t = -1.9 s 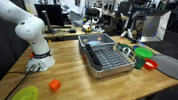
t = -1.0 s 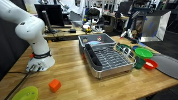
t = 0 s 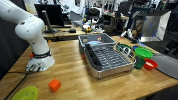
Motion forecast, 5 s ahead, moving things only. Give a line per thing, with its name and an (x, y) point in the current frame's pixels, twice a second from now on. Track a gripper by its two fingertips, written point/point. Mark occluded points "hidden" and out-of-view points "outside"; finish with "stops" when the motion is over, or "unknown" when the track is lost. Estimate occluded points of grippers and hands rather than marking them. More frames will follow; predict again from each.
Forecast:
red bowl: (150, 64) (150, 64) (150, 64) (150, 64) (150, 64) (149, 63) (151, 64) (157, 64) (164, 58) (171, 48) (172, 44)
gripper: (173, 54)/(166, 53) (166, 57)/(158, 56) (162, 60)/(154, 58) (158, 64)/(151, 62) (156, 64)/(152, 63) (153, 63)/(152, 63) (154, 64)/(153, 64) (162, 65)/(162, 65) (168, 59)/(168, 59) outside (176, 40)/(175, 40)

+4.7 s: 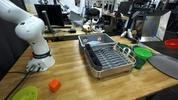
red bowl: (173, 44) (171, 43) (169, 42) (165, 42) (161, 44) (157, 45) (156, 46) (156, 45) (156, 43) stops
gripper: outside (175, 41)/(175, 41) (176, 41)/(175, 41) (171, 40)/(170, 40) (166, 40)/(165, 41) (161, 41)/(161, 42) (159, 43)/(159, 43) (159, 41)/(159, 42) (158, 39)/(157, 40) stops

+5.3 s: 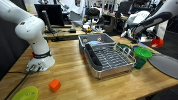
red bowl: (157, 42) (154, 42) (152, 42) (152, 43) (151, 42) (150, 42) (149, 42) (147, 43) stops
gripper: (158, 38)/(158, 39) (154, 38)/(154, 39) (153, 38)/(153, 38) (151, 38)/(151, 39) (150, 38)/(150, 38) (147, 37)/(148, 38) (146, 38)/(147, 38) (144, 39)/(145, 39) stops

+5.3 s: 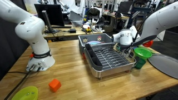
red bowl: (147, 43) (148, 42) (148, 42) (148, 42) (149, 41) (150, 40) (152, 40) (153, 39) (153, 40) (152, 45) (149, 48)
gripper: (144, 38)/(144, 38) (145, 38)/(145, 38) (144, 38)/(145, 38) (145, 36)/(145, 37) (145, 36)/(145, 36) (146, 35)/(147, 36) (147, 35)/(148, 35) (148, 34)/(148, 34) (148, 34)/(149, 35) (150, 41)/(150, 41) (148, 45)/(148, 45)

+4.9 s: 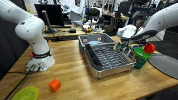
red bowl: (150, 48) (146, 49) (143, 49) (140, 50) (142, 49) (145, 49) (146, 50) (149, 51) (152, 55) (152, 61) (151, 67)
gripper: (148, 44)/(148, 45) (145, 46)/(145, 47) (143, 46)/(142, 46) (142, 47)/(142, 47) (144, 46)/(144, 47) (148, 45)/(147, 46) (150, 47)/(149, 47) (153, 48)/(152, 48) (156, 51)/(155, 52) (157, 58)/(156, 59) (153, 63)/(152, 63)

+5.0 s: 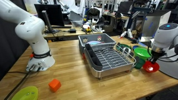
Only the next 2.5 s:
gripper: (153, 63)/(152, 63) (153, 65)/(151, 68) (155, 64)/(152, 70) (158, 58)/(154, 66) (161, 54)/(157, 62) (174, 52)/(169, 62)

